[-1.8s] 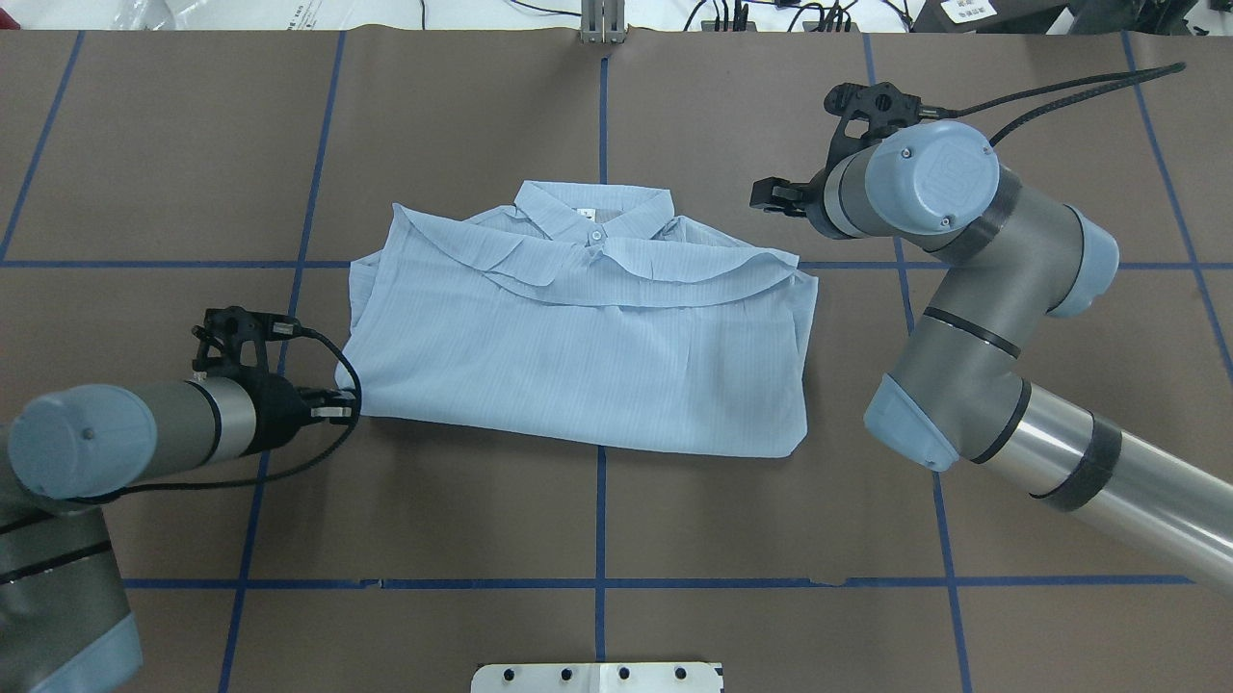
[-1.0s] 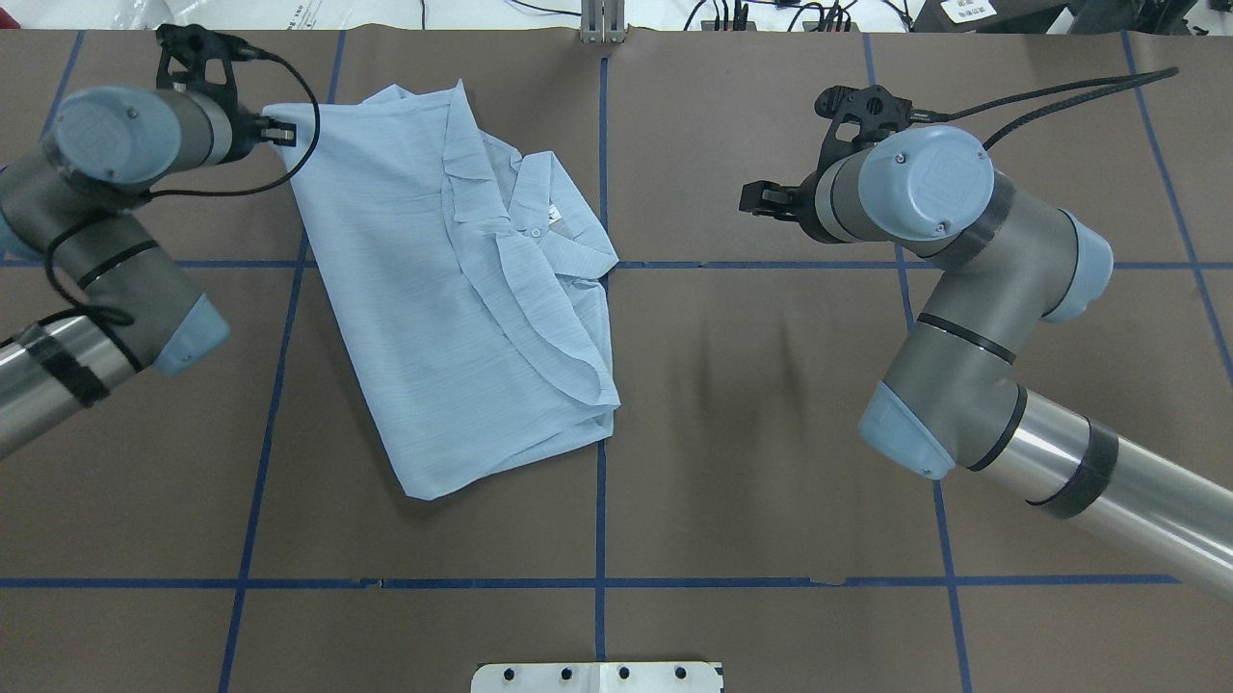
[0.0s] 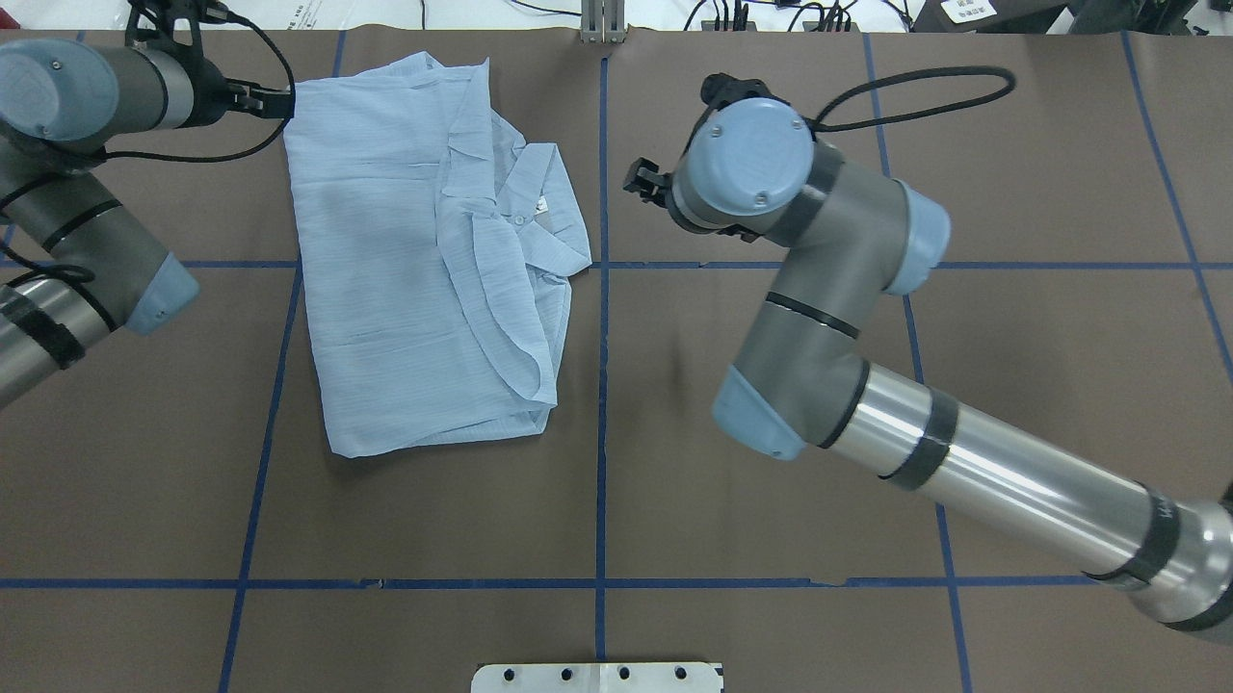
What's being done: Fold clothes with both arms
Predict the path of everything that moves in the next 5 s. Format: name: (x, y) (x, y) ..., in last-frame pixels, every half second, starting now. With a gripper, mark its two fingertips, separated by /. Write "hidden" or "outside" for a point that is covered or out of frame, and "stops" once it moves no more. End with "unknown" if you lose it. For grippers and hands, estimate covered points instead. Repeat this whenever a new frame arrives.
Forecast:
light blue shirt: (428, 258) (428, 258) (428, 258) (428, 258) (428, 258) (428, 258) (428, 258) (428, 258) (428, 258) (428, 258) (451, 267)
robot's left gripper: (227, 82)/(291, 100) (213, 96)/(281, 113) (216, 101)/(283, 116) (216, 101)/(283, 117) stops
robot's right gripper: (652, 198)/(720, 226) (559, 205)/(616, 240) (554, 227)/(599, 256) (551, 235)/(586, 257) (551, 237)/(582, 256) (555, 239)/(587, 259) (553, 243)/(585, 264) (550, 247)/(584, 268) (551, 250)/(585, 271) (565, 258)/(570, 262) (594, 264)/(596, 265)

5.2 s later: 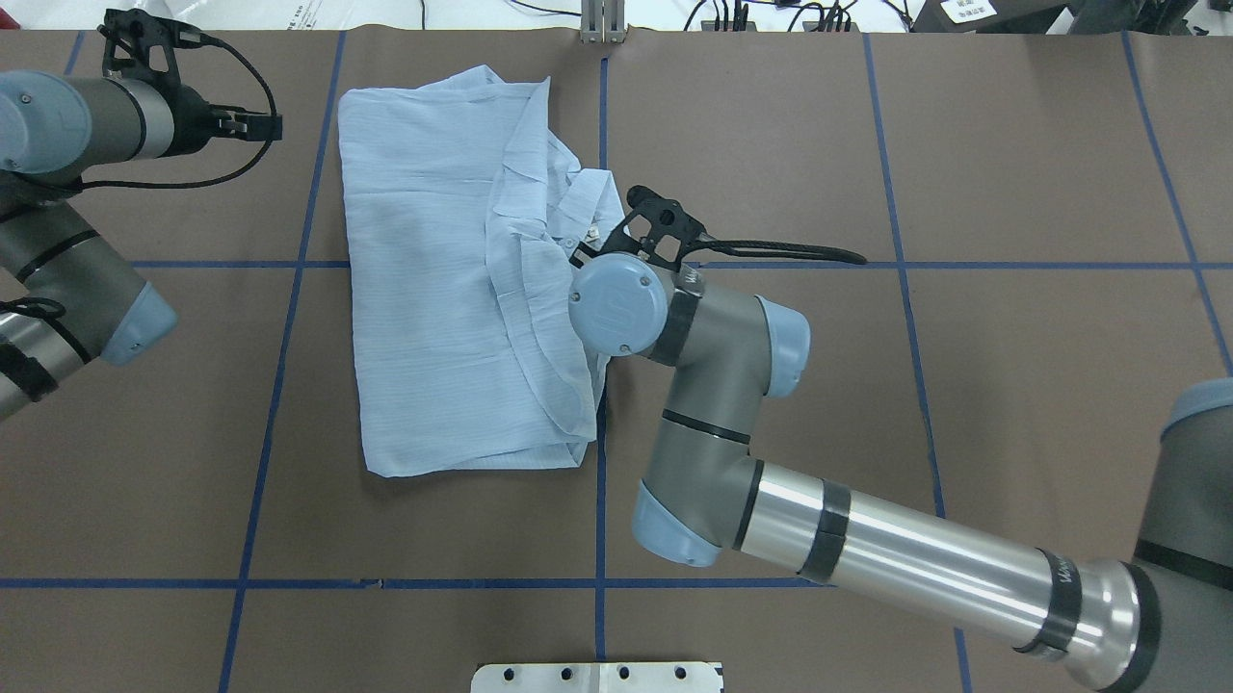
light blue shirt: (474, 275) (527, 298) (541, 303) (551, 306) stops
robot's left gripper: (214, 111)/(281, 124) (215, 110)/(282, 123) (216, 108)/(284, 121) (218, 107)/(285, 120) (217, 108)/(284, 122) (217, 110)/(284, 123) (217, 110)/(285, 123) (219, 111)/(286, 125) (221, 112)/(288, 126) (224, 112)/(290, 126) (237, 134)/(301, 145)
robot's right gripper: (627, 279)/(629, 280) (691, 322)/(693, 323) (685, 326)/(698, 334) (593, 270)/(659, 293) (553, 276)/(622, 280) (543, 297)/(608, 288) (561, 305)/(623, 292) (575, 306)/(635, 291) (630, 281)/(691, 260) (741, 289)/(808, 266) (718, 273)/(799, 264)

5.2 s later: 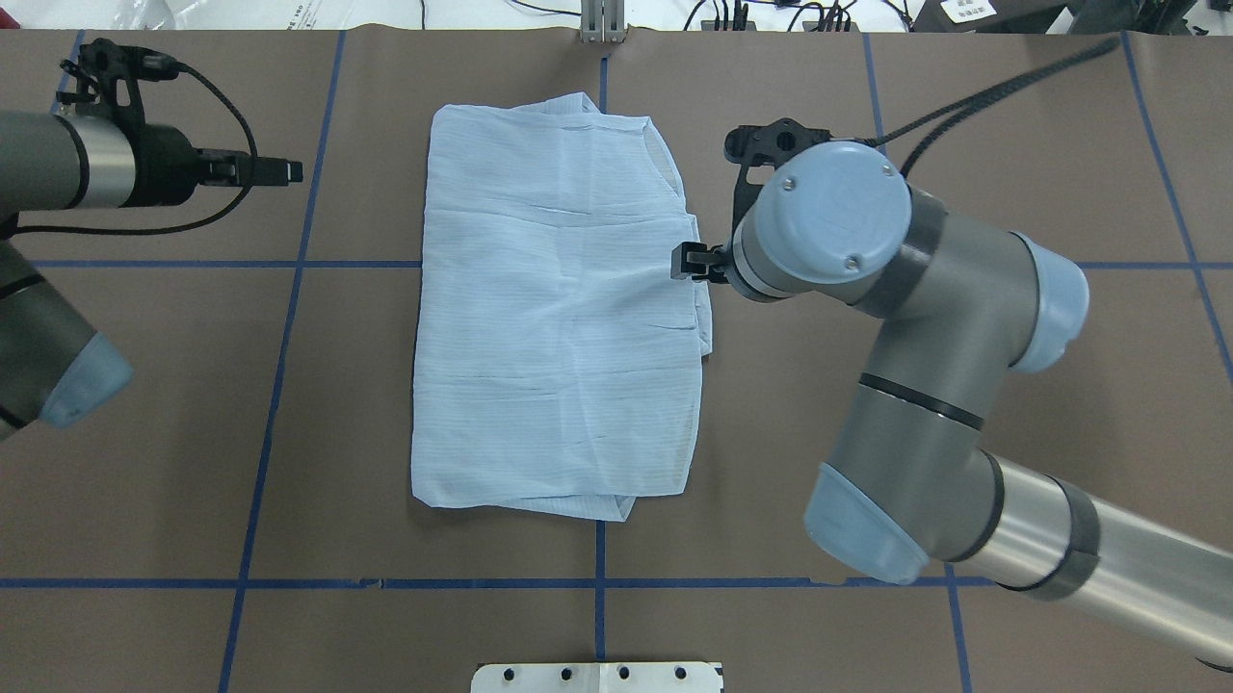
robot's left gripper: (242, 167)/(303, 174) (320, 328)/(376, 320) (393, 444)/(458, 428) (412, 485)/(470, 472) (423, 485)/(468, 476) (453, 479)/(454, 479) (459, 477)/(460, 477) (466, 470)/(466, 469) stops
robot's right gripper: (702, 273)/(785, 276) (706, 278)/(783, 297) (706, 286)/(782, 305) (704, 291)/(780, 310) (702, 293)/(779, 312) (685, 322)/(759, 348) (649, 408)/(708, 452) (603, 446)/(648, 492) (596, 462)/(638, 508) stops

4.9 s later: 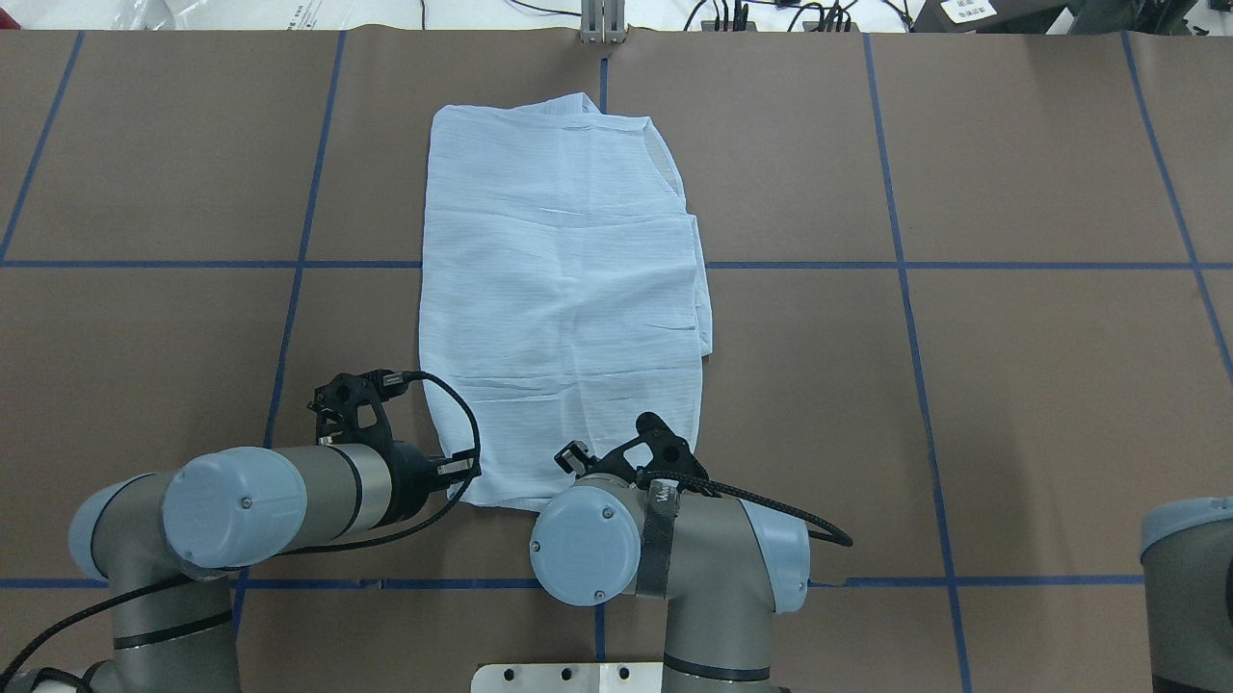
light blue shirt: (557, 308) (558, 308) (560, 310) (572, 332) (584, 359) (594, 403) (580, 367) (578, 348) (576, 330) (569, 317) (562, 301)
robot's left gripper: (469, 468)/(470, 468) (470, 468)/(470, 468) (475, 469)/(475, 468) (501, 474)/(501, 474) (527, 511)/(528, 511) (505, 531)/(506, 531) (472, 417)/(473, 416) (452, 312)/(452, 312) (444, 264)/(445, 264) (454, 245)/(454, 245) (445, 201)/(446, 201)
robot's right gripper: (597, 469)/(634, 513) (602, 474)/(615, 492) (612, 472)/(612, 473) (644, 458)/(645, 459) (672, 508)/(673, 509) (681, 523)/(682, 524) (623, 403)/(624, 404) (583, 285)/(584, 286) (585, 254)/(585, 255) (586, 249)/(587, 249) (591, 227)/(592, 228)

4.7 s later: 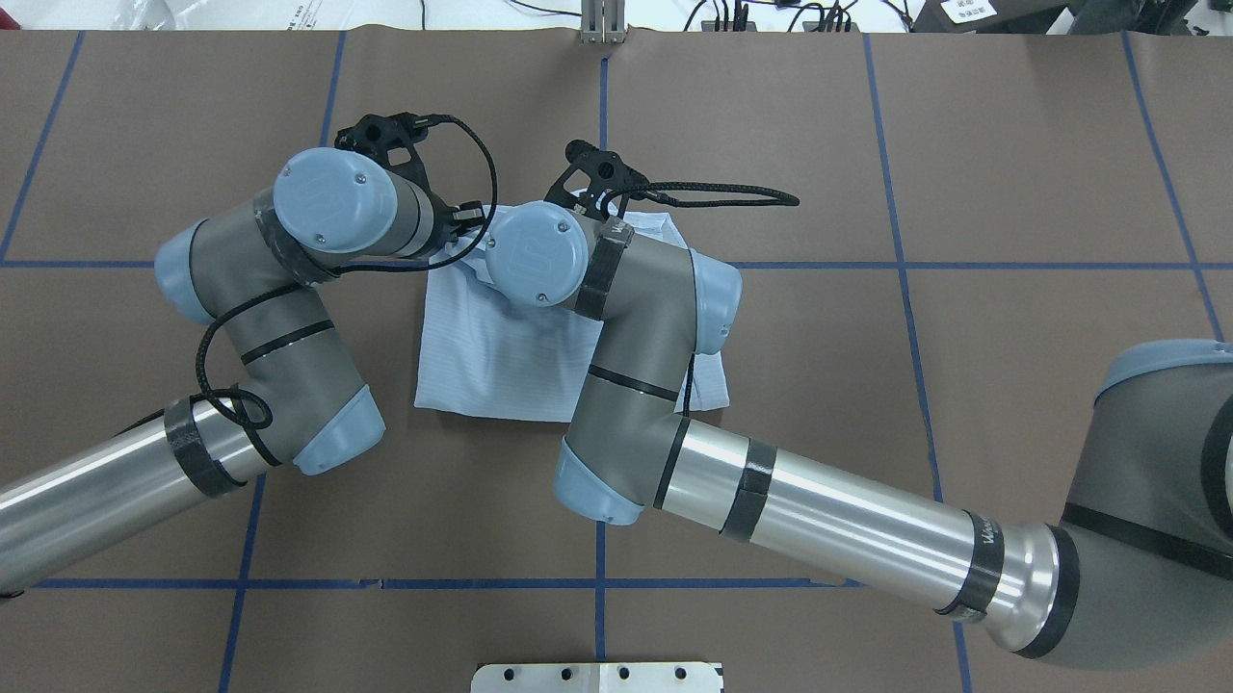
robot's left gripper: (452, 232)/(453, 232) (446, 197)/(449, 197) (412, 187)/(465, 181) (358, 190)/(426, 196) (337, 182)/(405, 192) (332, 176)/(402, 185) (329, 179)/(398, 189) (301, 200)/(372, 210) (195, 249)/(276, 268) outside/(60, 248) outside
robot's right gripper: (585, 243)/(586, 244) (596, 223)/(597, 224) (581, 197)/(623, 212) (540, 238)/(608, 256) (545, 277)/(610, 287) (572, 207)/(634, 218) (577, 131)/(641, 146) (581, 129)/(650, 140) (733, 133)/(811, 130) (998, 147)/(1081, 126) outside

